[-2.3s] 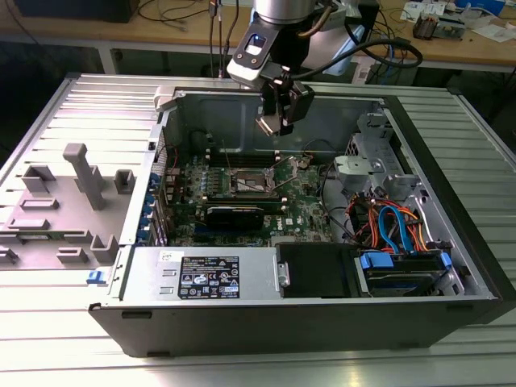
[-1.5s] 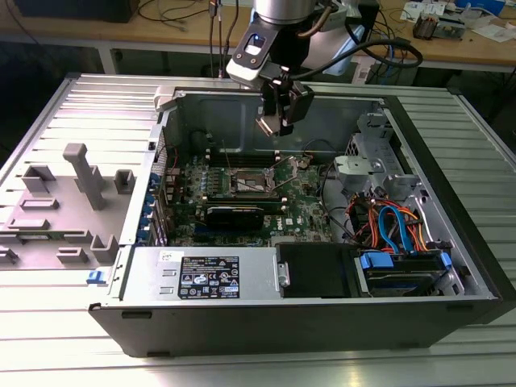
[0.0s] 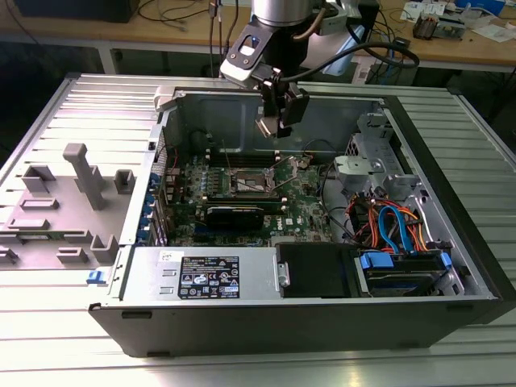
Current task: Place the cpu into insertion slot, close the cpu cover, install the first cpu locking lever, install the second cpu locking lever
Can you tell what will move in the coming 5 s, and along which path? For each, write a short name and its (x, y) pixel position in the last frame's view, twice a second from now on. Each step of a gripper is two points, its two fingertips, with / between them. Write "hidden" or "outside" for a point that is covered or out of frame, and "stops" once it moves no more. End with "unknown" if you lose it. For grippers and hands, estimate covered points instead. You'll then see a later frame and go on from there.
silver CPU chip: (269, 127) (269, 127) (269, 127) (269, 127) (269, 128) (269, 128) (269, 129) (269, 130) (268, 133) (268, 135) (267, 138)
gripper: (281, 136)/(270, 120) (281, 136)/(270, 120) (281, 136)/(270, 120) (281, 137)/(271, 120) (281, 138)/(271, 121) (280, 139)/(272, 122) (280, 140)/(273, 123) (279, 142)/(273, 125) (278, 146)/(274, 129) (277, 149)/(273, 132) (274, 152)/(271, 134)

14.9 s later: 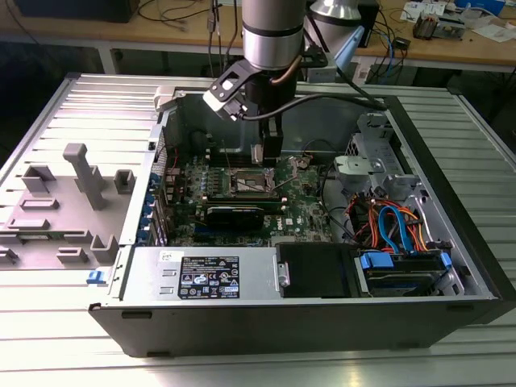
silver CPU chip: (262, 154) (260, 156) (258, 158) (258, 159) (257, 160) (257, 161) (256, 162) (255, 164) (251, 166) (249, 169) (249, 173)
gripper: (269, 165)/(267, 148) (265, 167)/(263, 150) (264, 169)/(262, 152) (264, 172)/(262, 155) (263, 172)/(262, 155) (263, 172)/(262, 155) (263, 174)/(262, 157) (259, 176)/(258, 159) (255, 177)/(254, 160) (255, 179)/(253, 163) (254, 183)/(253, 167)

